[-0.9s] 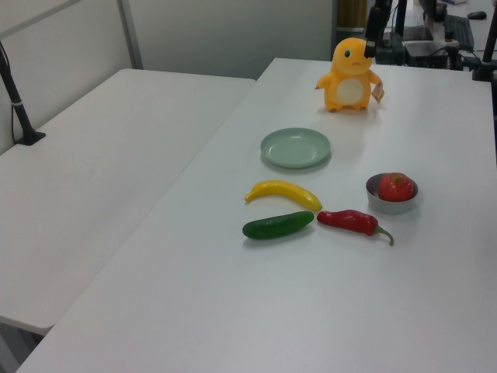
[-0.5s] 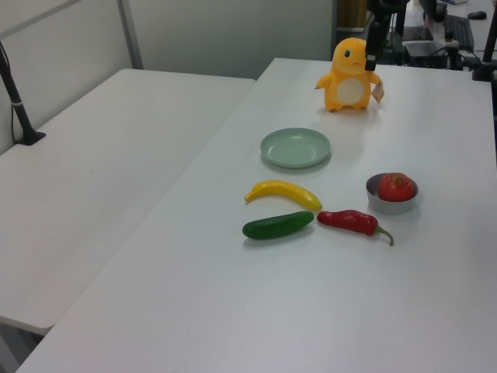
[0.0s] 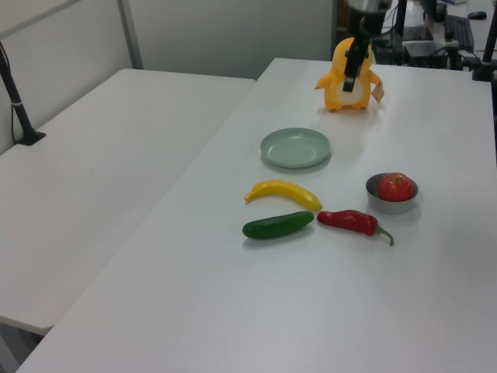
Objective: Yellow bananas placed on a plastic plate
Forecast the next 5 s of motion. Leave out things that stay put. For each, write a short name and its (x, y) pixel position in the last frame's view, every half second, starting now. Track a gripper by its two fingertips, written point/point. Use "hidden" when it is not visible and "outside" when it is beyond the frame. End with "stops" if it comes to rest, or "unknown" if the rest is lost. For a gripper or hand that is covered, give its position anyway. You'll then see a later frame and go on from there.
yellow banana: (284, 191) (284, 191) (284, 191) (284, 191) (285, 191) (287, 190) (285, 182) (284, 158) (298, 125) (310, 107) (304, 120)
gripper: (354, 76)/(348, 90) (318, 121)/(313, 137) (301, 159)/(293, 177) (294, 177)/(284, 195) (292, 178)/(284, 194) (288, 187)/(285, 193) (284, 180)/(282, 185) (284, 156)/(281, 161) (298, 122)/(295, 128) (309, 104)/(306, 109) (306, 114)/(303, 119)

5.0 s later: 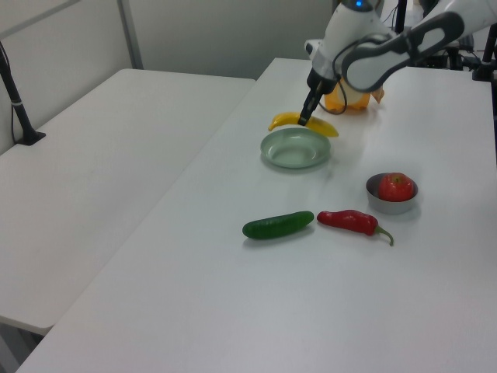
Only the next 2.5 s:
yellow banana: (304, 121) (300, 135) (298, 140) stops
gripper: (305, 116)/(302, 122) (301, 131)/(298, 136) (303, 131)/(298, 141) (301, 105)/(292, 122) (337, 54)/(325, 68) (378, 36)/(366, 46)

